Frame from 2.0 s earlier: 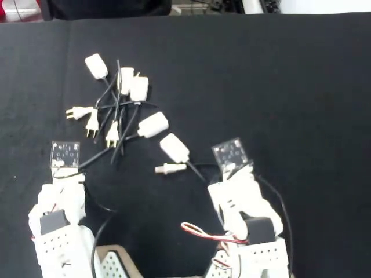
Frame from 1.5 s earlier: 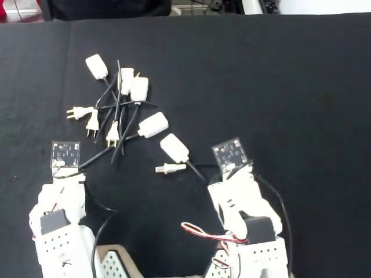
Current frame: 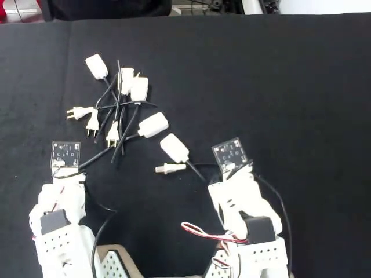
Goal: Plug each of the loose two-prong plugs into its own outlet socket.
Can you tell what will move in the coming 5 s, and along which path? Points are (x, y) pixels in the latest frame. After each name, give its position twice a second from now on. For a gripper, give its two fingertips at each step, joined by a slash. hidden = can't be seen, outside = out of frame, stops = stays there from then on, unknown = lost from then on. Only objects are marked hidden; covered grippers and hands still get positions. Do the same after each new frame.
right gripper: (221, 194)/(228, 191) (221, 194)/(228, 191) (221, 194)/(228, 191) (221, 194)/(228, 191) (221, 194)/(228, 191) (221, 194)/(228, 191) (214, 195)/(220, 191) (204, 196)/(210, 192) (202, 195)/(208, 191) (203, 196)/(210, 192) (205, 192)/(212, 188)

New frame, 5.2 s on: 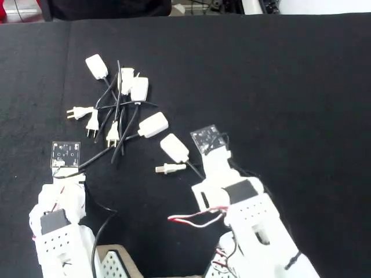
right gripper: (206, 188)/(213, 185) (205, 184)/(212, 181) (209, 175)/(217, 173) (206, 170)/(214, 167) (195, 174)/(204, 170) (182, 173)/(191, 168) (178, 159)/(187, 152) (170, 153)/(181, 146) (166, 163)/(177, 155) (184, 153)/(195, 147) (208, 140)/(220, 136)

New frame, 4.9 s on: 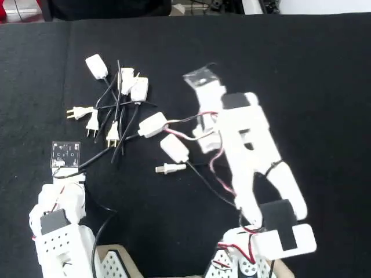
white outlet socket with black cord: (152, 125) (152, 125) (152, 125) (152, 125) (152, 123) (151, 120) (146, 136) (140, 153) hidden (134, 200) (134, 200)
left gripper: (69, 201)/(76, 201) (75, 181)/(82, 182) (81, 161)/(89, 164) (112, 130)/(125, 139) (134, 112)/(150, 127) (140, 113)/(154, 129) (136, 129)/(148, 144) (124, 164)/(135, 179) (120, 188)/(129, 204) (102, 185)/(116, 200) (59, 177)/(80, 181)
right gripper: (205, 140)/(217, 136) (225, 139)/(238, 137) (245, 138)/(258, 139) (248, 138)/(261, 139) (248, 138)/(261, 139) (249, 137)/(263, 138) (250, 136)/(265, 137) (247, 136)/(263, 137) (243, 136)/(260, 138) (238, 137)/(256, 138) (216, 139)/(237, 139)

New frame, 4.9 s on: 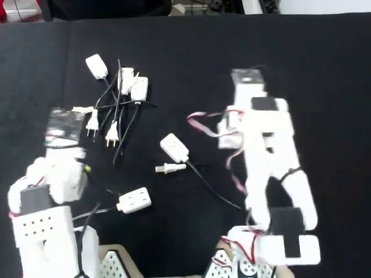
white outlet socket with black cord: (175, 149) (176, 148) (178, 146) (185, 131) (181, 110) (177, 107) (176, 107) (167, 102) (160, 98) (168, 104) (169, 104)
white two-prong plug with black cord: (172, 168) (171, 168) (170, 167) (170, 163) stops
left gripper: (59, 175)/(80, 178) (60, 184)/(81, 187) (62, 191)/(81, 194) (63, 192)/(82, 195) stops
right gripper: (225, 137)/(246, 137) (190, 142)/(212, 145) (166, 144)/(188, 149) (177, 129)/(194, 133) (172, 108)/(190, 112) (165, 109)/(186, 108) (161, 119)/(184, 117) (155, 110)/(176, 110) (149, 96)/(169, 100) (154, 100)/(179, 103) (165, 123)/(186, 126)

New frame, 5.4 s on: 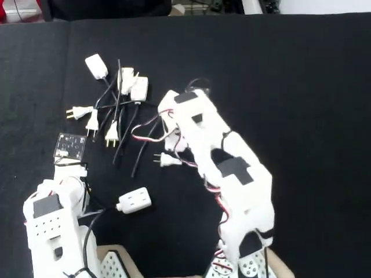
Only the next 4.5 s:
white two-prong plug with black cord: (170, 160) (185, 162) (199, 163) (202, 163) (202, 163) (202, 163) (201, 161) (200, 160) (196, 155) (198, 153)
right gripper: (171, 144)/(189, 148) (183, 139)/(201, 141) (195, 134)/(212, 133) (195, 143)/(214, 142) (193, 156)/(213, 155) (192, 160)/(211, 160) (193, 157)/(209, 160) (194, 154)/(207, 158) (193, 151)/(204, 155) (194, 149)/(205, 151)

